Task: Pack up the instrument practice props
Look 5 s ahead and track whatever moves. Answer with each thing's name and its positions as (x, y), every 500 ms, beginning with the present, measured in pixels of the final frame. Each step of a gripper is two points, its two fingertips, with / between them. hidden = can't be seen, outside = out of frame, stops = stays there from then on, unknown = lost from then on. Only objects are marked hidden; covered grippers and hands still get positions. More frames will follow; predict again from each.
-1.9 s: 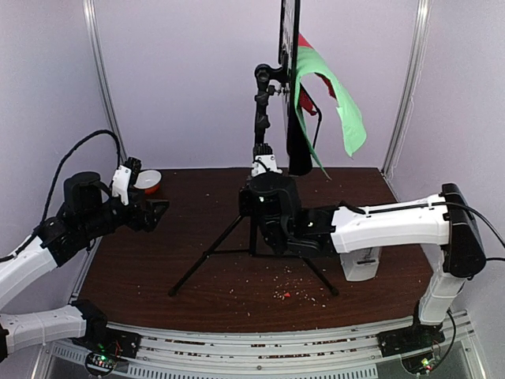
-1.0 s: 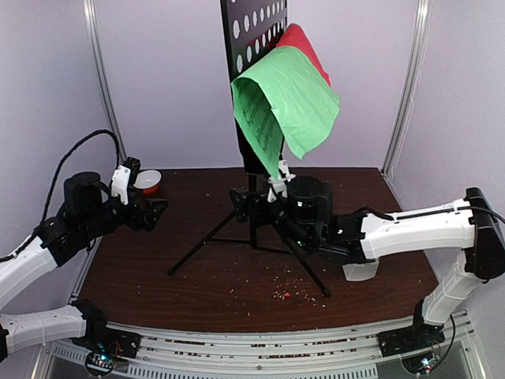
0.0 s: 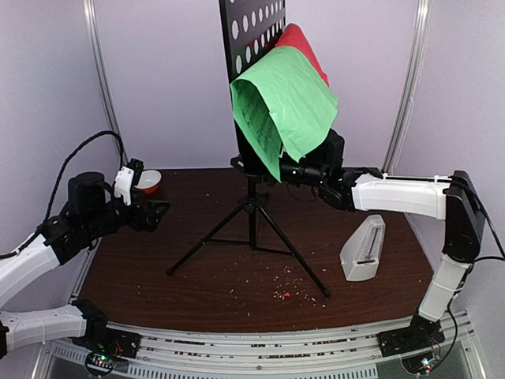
black music stand: (252, 145) (248, 148) (245, 150) (241, 150) (238, 153) (243, 154) (238, 153) (225, 149) (241, 145) stops
red sheet music: (301, 71) (308, 74) (315, 77) (300, 81) (307, 83) (320, 85) (309, 85) (279, 84) (284, 87) stops
green sheet music: (284, 108) (244, 103) (204, 98) (178, 95) (186, 104) (199, 109) (188, 106) (157, 99) (167, 91) stops
left gripper: (170, 205)/(167, 203) (170, 205)/(167, 203) (170, 205)/(167, 203) (170, 205)/(167, 203) (193, 223)/(190, 221) (246, 260)/(243, 255) (253, 259)/(249, 250) (228, 255)/(224, 247) (232, 248)/(228, 243) (210, 236)/(207, 233) (233, 225)/(228, 213)
right gripper: (231, 162)/(246, 158) (238, 166)/(250, 163) (245, 170)/(255, 167) (241, 178)/(250, 175) (250, 183)/(259, 179) (274, 184)/(281, 181) (287, 190)/(293, 187) (293, 198)/(298, 195) (302, 210)/(307, 207) (304, 216)/(308, 213) (300, 225)/(303, 221)

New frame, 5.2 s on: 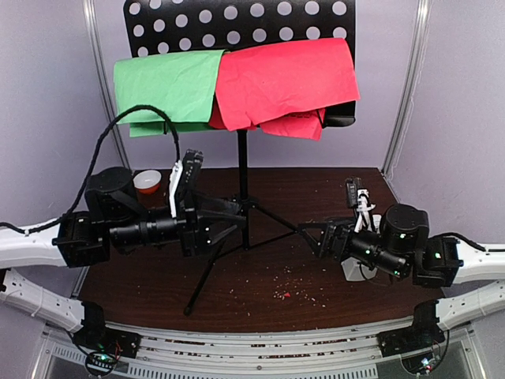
red sheet music: (284, 87) (284, 87) (284, 87) (283, 87) (277, 84) (274, 77) (273, 76) (271, 77) (264, 86) (253, 94) (218, 115)
green sheet music: (167, 91) (167, 91) (168, 88) (169, 85) (169, 82) (167, 78) (168, 78) (169, 78) (169, 77) (167, 79) (166, 82)
left gripper: (246, 221)/(240, 205) (249, 141)/(245, 136) (246, 119)/(242, 115) (242, 96)/(239, 93) (235, 64)/(232, 62) (231, 45)/(228, 42) (234, 47)/(231, 44) (236, 48)/(233, 45) (234, 46)/(231, 43) (215, 58)/(211, 55) (183, 83)/(181, 80)
right gripper: (297, 227)/(301, 224) (309, 221)/(312, 218) (305, 217)/(308, 213) (302, 204)/(305, 200) (309, 127)/(312, 123) (296, 99)/(299, 96) (293, 78)/(296, 74) (290, 76)/(293, 73) (298, 82)/(301, 78) (303, 82)/(306, 79) (304, 80)/(307, 77)

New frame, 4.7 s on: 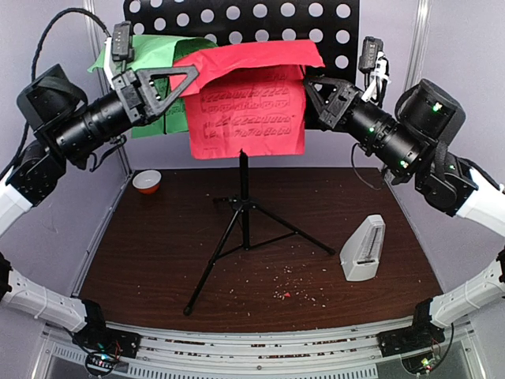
red sheet music: (247, 97) (190, 133) (209, 175) (218, 211) (219, 215) (220, 224) (245, 259) (273, 309) (276, 286) (275, 277) (278, 279)
green sheet music: (166, 83) (166, 81) (170, 88) stops
left gripper: (198, 71)/(195, 69) (169, 94)/(167, 91) (189, 155)/(187, 152) (206, 197)/(205, 193) (215, 197)/(213, 194) (221, 203)/(220, 201) (210, 187)/(209, 182) (212, 195)/(211, 192) (208, 201)/(206, 197) (196, 193)/(194, 189) (164, 163)/(161, 160)
right gripper: (304, 81)/(307, 77) (304, 80)/(307, 77) (306, 116)/(320, 109) (291, 193)/(310, 164) (234, 258)/(259, 224) (240, 253)/(253, 234) (282, 241)/(287, 238) (302, 286)/(306, 283) (309, 274)/(313, 271) (305, 262)/(310, 259) (315, 242)/(325, 239)

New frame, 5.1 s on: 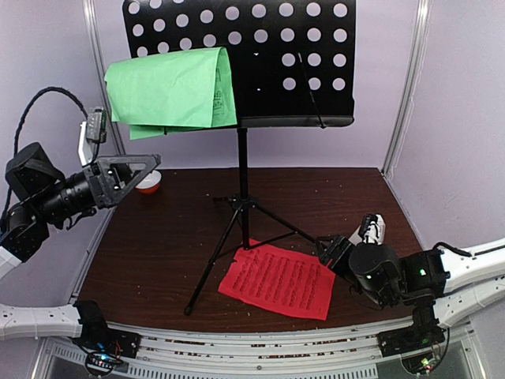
green sheet music: (171, 92) (171, 92) (171, 91) (170, 90) (170, 86) (171, 82) (172, 81) (155, 80) (103, 82) (51, 84) (66, 130)
left gripper: (160, 160)/(158, 156) (145, 131)/(140, 129) (150, 113)/(147, 123) (143, 89)/(139, 90) (142, 59)/(139, 56) (153, 49)/(149, 46) (158, 51)/(154, 48) (142, 51)/(138, 48) (87, 48)/(83, 45) (33, 44)/(29, 42) (49, 92)/(46, 89)
right gripper: (316, 240)/(327, 237) (309, 239)/(317, 236) (293, 237)/(300, 234) (251, 215)/(257, 211) (201, 167)/(205, 163) (168, 114)/(172, 110) (162, 90)/(166, 87) (159, 87)/(164, 84) (159, 89)/(163, 85) (159, 90)/(163, 86) (151, 122)/(170, 110)

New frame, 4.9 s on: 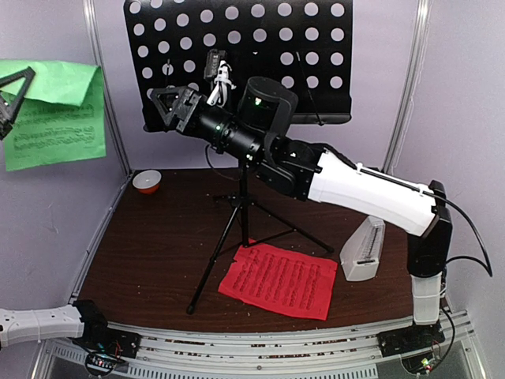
black music stand: (239, 144) (239, 144) (239, 144) (239, 144) (239, 144) (239, 144) (239, 144) (239, 144) (239, 144) (239, 144) (208, 147)
green sheet music: (50, 114) (116, 183) (160, 230) (160, 230) (158, 227) (196, 244) (239, 266) (275, 285) (283, 285) stops
left gripper: (34, 72)/(31, 69) (99, 157)/(97, 154) (147, 217)/(145, 214) (149, 216)/(147, 213) (150, 215)/(148, 212) (151, 209)/(149, 206) (165, 217)/(163, 214) (199, 240)/(196, 237) (221, 239)/(218, 234) (232, 235)/(229, 230) (212, 236)/(209, 232)
right gripper: (150, 93)/(168, 88) (156, 217)/(178, 182) (162, 304)/(186, 251) (152, 281)/(169, 244) (161, 261)/(170, 239) (222, 250)/(228, 239) (277, 257)/(281, 254) (304, 289)/(309, 285) (311, 292)/(321, 283) (317, 277)/(328, 270) (314, 268)/(324, 264)

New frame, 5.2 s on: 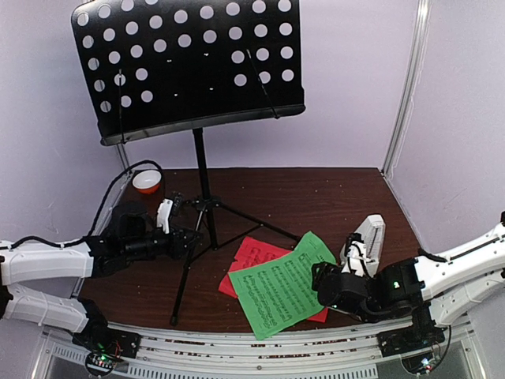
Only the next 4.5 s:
black music stand: (195, 148) (207, 147) stops
left gripper: (202, 237)/(199, 233) (220, 235)/(217, 231) (198, 208)/(192, 203) (201, 208)/(186, 188) (211, 211)/(198, 193) (208, 204)/(199, 190) (214, 198)/(209, 192) (215, 197)/(211, 193) (214, 196)/(211, 192) (213, 193)/(211, 189)
right gripper: (312, 267)/(323, 263) (311, 266)/(320, 262) (305, 257)/(313, 254) (303, 257)/(309, 253) (302, 258)/(308, 255) (301, 259)/(308, 256) (298, 263)/(305, 260) (298, 263)/(305, 260) (296, 265)/(303, 262) (294, 268)/(300, 265)

